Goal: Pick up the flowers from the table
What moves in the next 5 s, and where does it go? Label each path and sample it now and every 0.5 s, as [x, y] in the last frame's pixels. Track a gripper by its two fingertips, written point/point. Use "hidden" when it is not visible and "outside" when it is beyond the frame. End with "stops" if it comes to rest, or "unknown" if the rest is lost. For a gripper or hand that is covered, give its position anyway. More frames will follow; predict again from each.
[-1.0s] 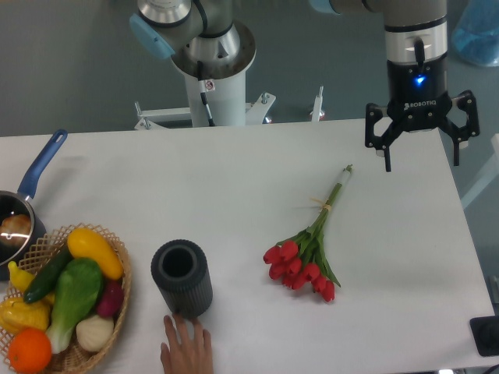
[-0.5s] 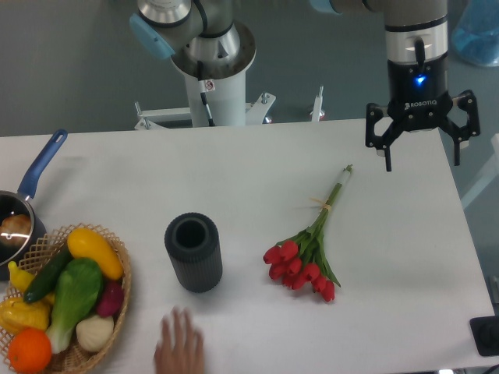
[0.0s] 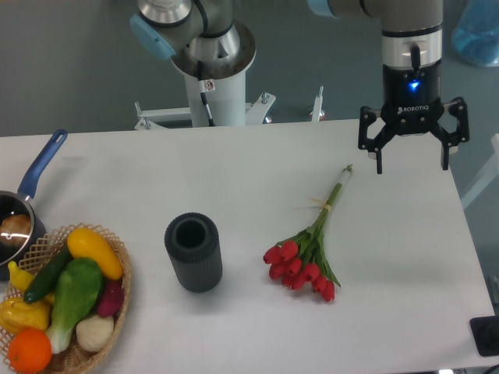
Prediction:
gripper: [439, 168]/[380, 171] [413, 175]/[361, 173] [391, 173]/[348, 161] [372, 177]/[335, 158] [358, 196]/[323, 175] [356, 208]/[321, 187] [351, 218]/[315, 201] [349, 221]/[313, 204] [343, 221]/[308, 203] [339, 225]/[305, 206] [332, 222]/[301, 204]

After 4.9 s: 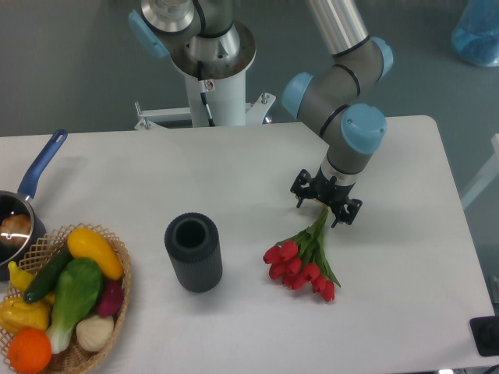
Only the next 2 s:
bunch of red tulips: [309, 248] [307, 247] [314, 250] [344, 257] [393, 266]
gripper: [333, 222]/[300, 203] [326, 220]/[311, 211] [324, 218]/[321, 217] [356, 227]/[353, 226] [399, 234]/[395, 233]

